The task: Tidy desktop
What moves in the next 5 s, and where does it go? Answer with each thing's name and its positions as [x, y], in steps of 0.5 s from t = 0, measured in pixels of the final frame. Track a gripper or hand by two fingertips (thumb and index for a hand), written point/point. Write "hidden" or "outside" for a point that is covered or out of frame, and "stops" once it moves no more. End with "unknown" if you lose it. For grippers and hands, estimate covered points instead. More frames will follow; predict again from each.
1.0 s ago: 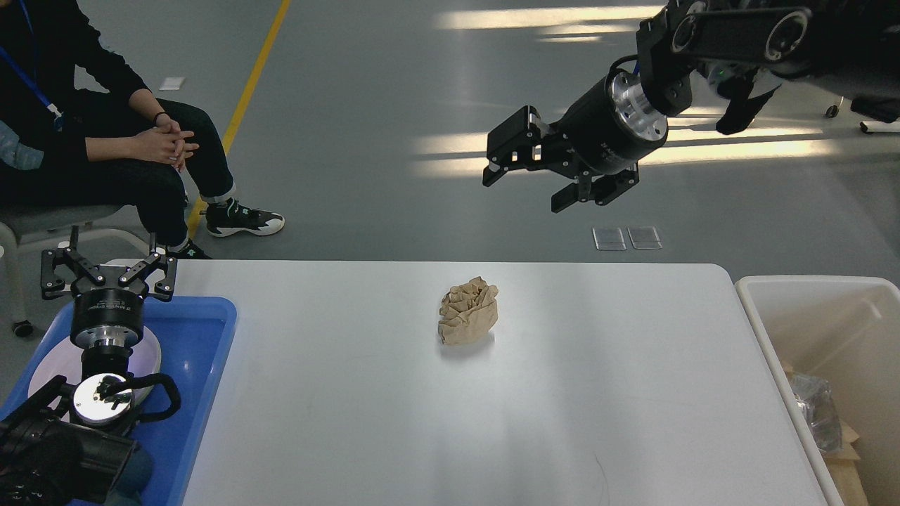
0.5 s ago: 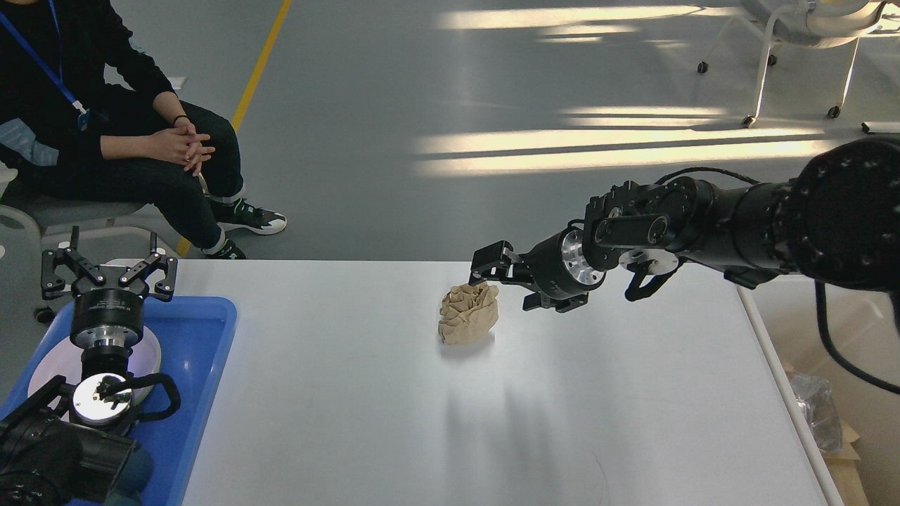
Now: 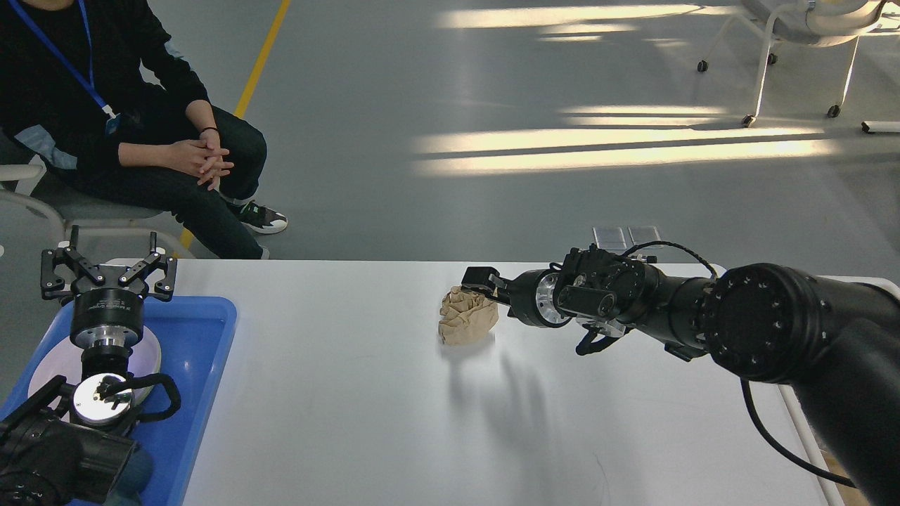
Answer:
crumpled brown paper ball: [468, 312] [468, 312] [468, 312] [468, 312] [467, 312] [463, 313] [462, 309] [504, 223] [624, 207] [793, 268] [848, 335]
hand on the left: [218, 150]/[229, 169] [246, 160]/[256, 181] [254, 163]/[263, 187] [255, 162]/[264, 185] [257, 161]/[267, 184] [262, 162]/[273, 183] [262, 161]/[273, 184] [247, 157]/[260, 181] [231, 159]/[242, 181] [226, 161]/[223, 181] [226, 170]/[229, 188]
hand on the right: [207, 146]/[201, 177] [236, 159]/[228, 191] [246, 164]/[233, 195] [246, 162]/[235, 195] [248, 160]/[240, 196] [252, 160]/[246, 198] [251, 160]/[247, 198] [231, 154]/[244, 190] [158, 139]/[182, 170] [48, 116]/[49, 141] [51, 117]/[51, 139]
robot's right gripper: [462, 285]/[505, 308] [469, 290]/[510, 313] [486, 290]/[525, 311] [486, 286]/[525, 307] [472, 278]/[507, 305] [477, 289]/[492, 300] [478, 309]/[478, 309] [512, 232]/[512, 232] [619, 115]/[619, 115] [838, 231]/[838, 231] [899, 299]/outside

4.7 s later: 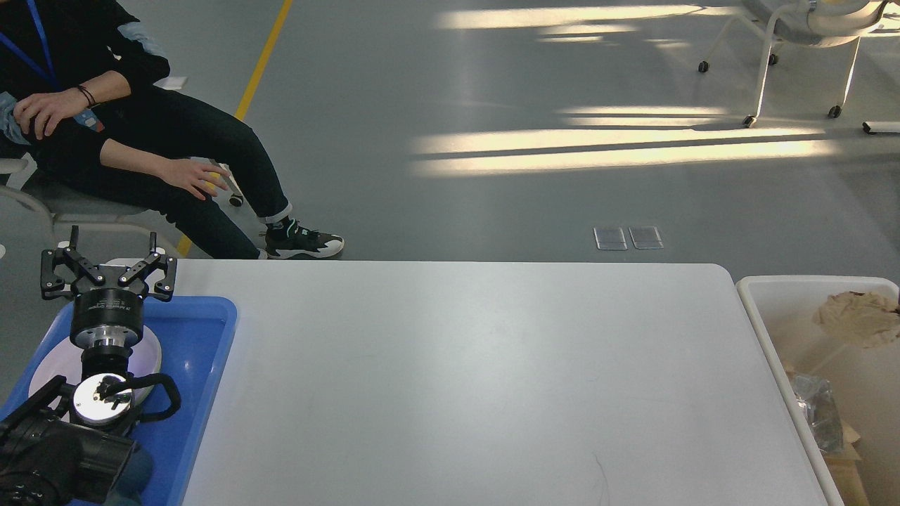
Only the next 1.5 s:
crumpled brown paper ball: [859, 318] [838, 351] [816, 384] [804, 402]
hand on the left: [225, 170]/[225, 187] [227, 171]/[232, 188] [228, 171]/[238, 189] [238, 174]/[249, 191]
hand on the right: [24, 107]/[21, 129] [74, 125]/[77, 148] [125, 143]/[134, 167] [163, 152]/[176, 177]
robot's right gripper: [874, 282]/[878, 289] [896, 316]/outside [899, 320]/outside [893, 217]/[866, 268]

